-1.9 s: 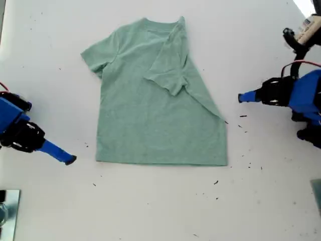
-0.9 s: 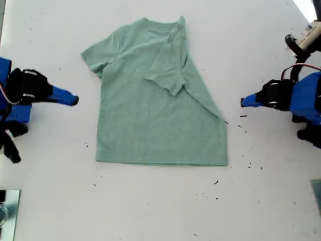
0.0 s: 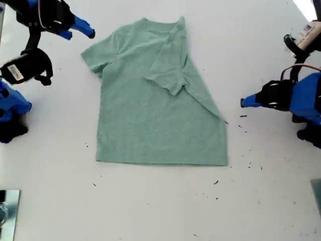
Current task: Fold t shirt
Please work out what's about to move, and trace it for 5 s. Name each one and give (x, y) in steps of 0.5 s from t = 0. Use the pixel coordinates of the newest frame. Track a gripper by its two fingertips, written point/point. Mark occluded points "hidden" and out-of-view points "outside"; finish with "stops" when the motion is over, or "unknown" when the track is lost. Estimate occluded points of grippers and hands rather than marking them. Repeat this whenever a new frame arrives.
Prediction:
mint green t-shirt: (154, 99) (154, 99) (152, 98) (153, 99) (157, 103) (159, 103) stops
robot's left gripper: (87, 37)/(73, 37) (97, 62)/(86, 62) (108, 45)/(107, 45) (135, 53)/(135, 53) (168, 74)/(165, 73) (124, 59)/(124, 59) (90, 111)/(90, 111) stops
robot's right gripper: (246, 105)/(245, 104) (246, 105)/(245, 105) (246, 106)/(245, 105) (246, 106)/(245, 105) (246, 106)/(245, 105) (246, 106)/(245, 105) (243, 105)/(242, 105) (234, 94)/(227, 96) (228, 110)/(212, 115) (228, 133)/(216, 135) (233, 130)/(232, 131)

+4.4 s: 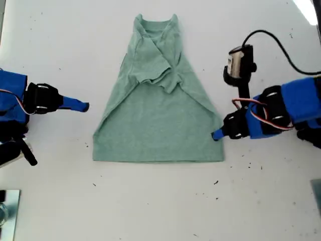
robot's left gripper: (89, 112)/(89, 112) (89, 113)/(89, 113) (89, 113)/(89, 113) (89, 113)/(89, 113) (89, 113)/(89, 113) (89, 113)/(89, 113) (82, 118)/(82, 118) (109, 130)/(109, 130) (116, 140)/(103, 135) (117, 149)/(105, 144) (117, 150)/(116, 150)
robot's right gripper: (228, 130)/(216, 132) (227, 134)/(226, 134) (222, 120)/(221, 121) (179, 144)/(176, 145) (204, 124)/(189, 130) (246, 112)/(244, 113) (248, 107)/(246, 107) stops

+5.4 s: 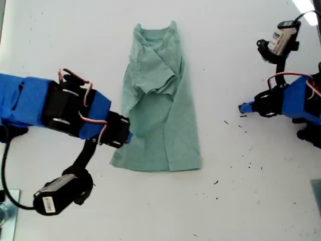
mint green t-shirt: (158, 106) (163, 100) (164, 100) (164, 100) (164, 100) (164, 100) (164, 100) (163, 103) (162, 108) (162, 131) (164, 95)
robot's left gripper: (135, 143)/(134, 143) (174, 147)/(171, 145) (147, 99)/(137, 97) (88, 113)/(88, 113) (93, 116)/(93, 116) (139, 160)/(131, 155) (144, 163)/(133, 157) (151, 164)/(143, 160) (151, 176)/(151, 176) (145, 204)/(145, 203) (157, 93)/(157, 93)
robot's right gripper: (246, 107)/(245, 108) (246, 107)/(245, 108) (246, 107)/(245, 108) (247, 108)/(245, 108) (244, 108)/(242, 108) (209, 125)/(197, 134) (202, 141)/(186, 154) (200, 151)/(191, 157) (196, 161)/(194, 163) (192, 161)/(191, 163) (188, 75)/(185, 77)

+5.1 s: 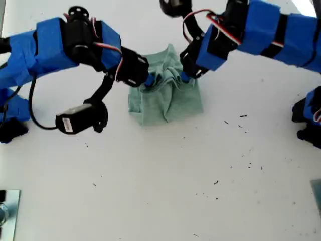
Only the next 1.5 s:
mint green t-shirt: (165, 89) (165, 82) stops
robot's left gripper: (156, 84)/(155, 83) (125, 51)/(113, 51) (94, 107)/(94, 107) (85, 127)/(84, 127)
robot's right gripper: (190, 68)/(186, 70) (217, 14)/(202, 15) (249, 67)/(239, 67) (247, 105)/(242, 105)

